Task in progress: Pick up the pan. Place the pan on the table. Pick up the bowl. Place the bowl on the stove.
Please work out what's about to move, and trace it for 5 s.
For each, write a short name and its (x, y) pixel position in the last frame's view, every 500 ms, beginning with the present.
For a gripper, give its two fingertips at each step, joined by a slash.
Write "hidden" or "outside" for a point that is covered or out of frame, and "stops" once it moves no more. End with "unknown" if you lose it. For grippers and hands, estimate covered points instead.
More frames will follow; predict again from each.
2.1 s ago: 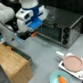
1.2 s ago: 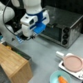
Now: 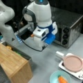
pink pan with white handle: (72, 63) (72, 63) (72, 63) (72, 63) (72, 63) (72, 63) (72, 63) (71, 63) (70, 64) (67, 62) (62, 59)
gripper: (45, 48)/(51, 41) (48, 50)/(54, 43) (52, 53)/(59, 47) (54, 55)/(61, 49) (55, 58)/(62, 52) (56, 60)/(63, 54) (56, 59)/(62, 54) (58, 57)/(60, 56) (58, 56)/(59, 55) (55, 54)/(57, 53) (50, 52)/(52, 50)

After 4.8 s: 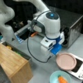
pink pan with white handle: (65, 60) (57, 57) (50, 54) (48, 54) (47, 57) (48, 59) (48, 60) stops
gripper: (53, 53)/(55, 52) (46, 50)/(47, 48) (40, 48)/(41, 46) (37, 48)/(38, 47) (37, 51)/(38, 50) (37, 55)/(39, 53) (37, 55)/(40, 52) (36, 56)/(42, 50) (35, 53)/(41, 47) (36, 49)/(43, 43) (38, 42)/(45, 36)

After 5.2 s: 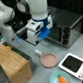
gripper: (38, 43)/(46, 36) (39, 46)/(47, 39) (42, 58)/(51, 49) (44, 70)/(53, 60) (44, 79)/(53, 69) outside/(55, 76) outside/(55, 78) outside/(56, 81) outside/(56, 82) outside/(55, 82) outside

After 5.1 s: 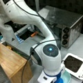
teal bowl: (60, 79) (59, 78) (58, 77) (57, 75) (56, 73) (58, 70) (64, 66) (68, 64) (70, 64) (72, 63) (73, 62)
gripper: outside outside outside outside (51, 80)/(51, 79) (52, 78)/(52, 77) (58, 72)/(59, 71) (62, 69)/(63, 69) (63, 70)/(64, 70) (66, 68)/(66, 68) (66, 67)/(67, 67)

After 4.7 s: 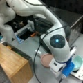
teal bowl: (72, 63) (73, 62) (73, 61) (73, 60) stops
gripper: (66, 68)/(66, 67) (66, 67)/(67, 67) (66, 67)/(67, 65) (63, 69)/(70, 62) (63, 70)/(70, 61) (62, 66)/(70, 56) (60, 60)/(67, 50) (51, 54)/(57, 45) (38, 48)/(45, 41) (28, 45)/(35, 39) (28, 47)/(35, 41)

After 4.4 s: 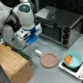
pink pan with white handle: (48, 60) (48, 60) (48, 60) (48, 60) (48, 60) (48, 60) (48, 60) (48, 60) (47, 61) (47, 59) (47, 56)
gripper: (28, 45)/(36, 39) (27, 46)/(35, 40) (30, 52)/(37, 46) (32, 54)/(40, 49) (33, 56)/(40, 50) (34, 57)/(41, 52) (34, 57)/(41, 52) (35, 56)/(41, 52) (37, 54)/(39, 53) (37, 54)/(39, 52) (36, 50)/(38, 49)

